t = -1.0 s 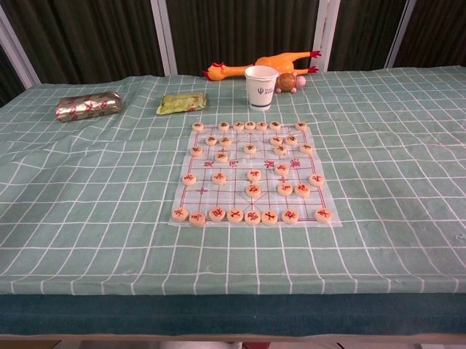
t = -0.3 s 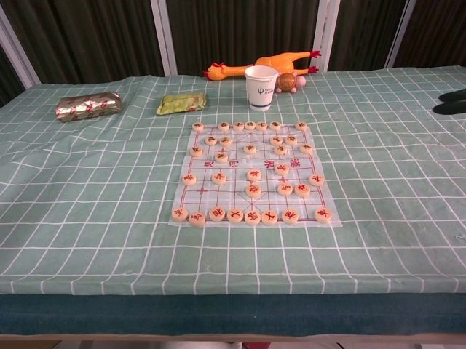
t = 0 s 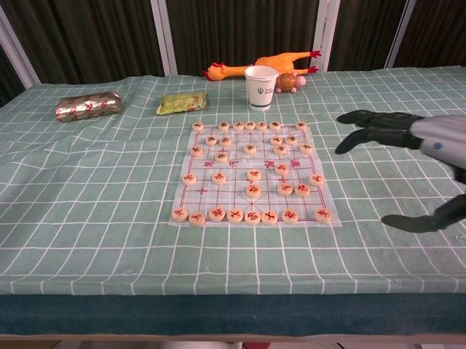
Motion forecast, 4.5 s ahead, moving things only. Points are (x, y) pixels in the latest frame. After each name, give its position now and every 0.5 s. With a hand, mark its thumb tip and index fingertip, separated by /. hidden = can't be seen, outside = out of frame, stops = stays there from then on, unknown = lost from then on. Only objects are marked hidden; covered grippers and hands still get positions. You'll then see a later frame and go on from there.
round wooden xiangqi piece with red character: (197, 219) (197, 219) (197, 219) (197, 219) (196, 220) (200, 190) (212, 182) (213, 188) stops
five-fingered robot hand: (382, 220)/(336, 152) (241, 214)/(220, 184) (197, 224)/(186, 204) (198, 228)/(191, 210) (197, 228)/(192, 213) (200, 197)/(196, 182) (212, 188)/(209, 174) (213, 192)/(206, 175) (288, 176)/(264, 121) outside

